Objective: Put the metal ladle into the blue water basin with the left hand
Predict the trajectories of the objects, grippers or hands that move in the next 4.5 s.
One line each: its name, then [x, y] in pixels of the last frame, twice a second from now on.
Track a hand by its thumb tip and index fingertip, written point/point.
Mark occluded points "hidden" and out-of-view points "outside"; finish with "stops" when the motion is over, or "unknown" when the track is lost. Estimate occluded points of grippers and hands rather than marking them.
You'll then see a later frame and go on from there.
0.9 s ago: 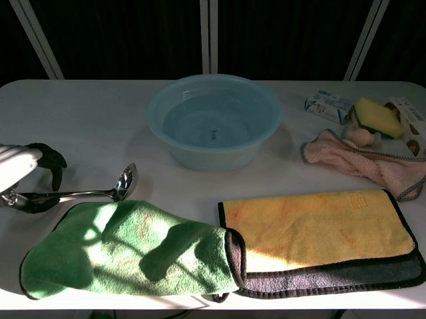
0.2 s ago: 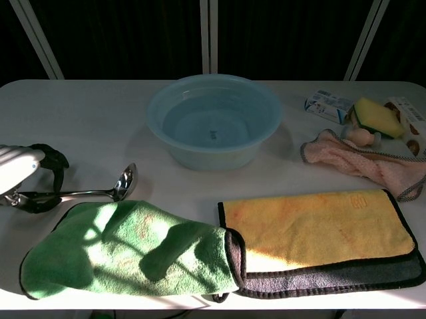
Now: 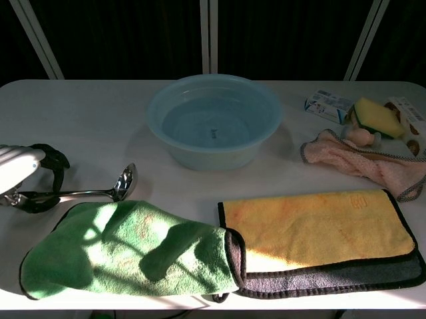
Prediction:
metal ladle: [80, 191] [83, 188] [87, 160] [96, 98] [165, 64] [199, 87] [197, 95] [197, 107] [201, 116] [209, 112]
left robot hand: [60, 199]/[57, 191] [60, 189]/[58, 181] [60, 161]/[56, 154] [61, 94]/[57, 86] [124, 53]/[123, 43] [165, 74]/[168, 64] [169, 78]/[174, 68] [169, 90]/[174, 79] [174, 100]/[177, 90] [177, 95]/[178, 86]

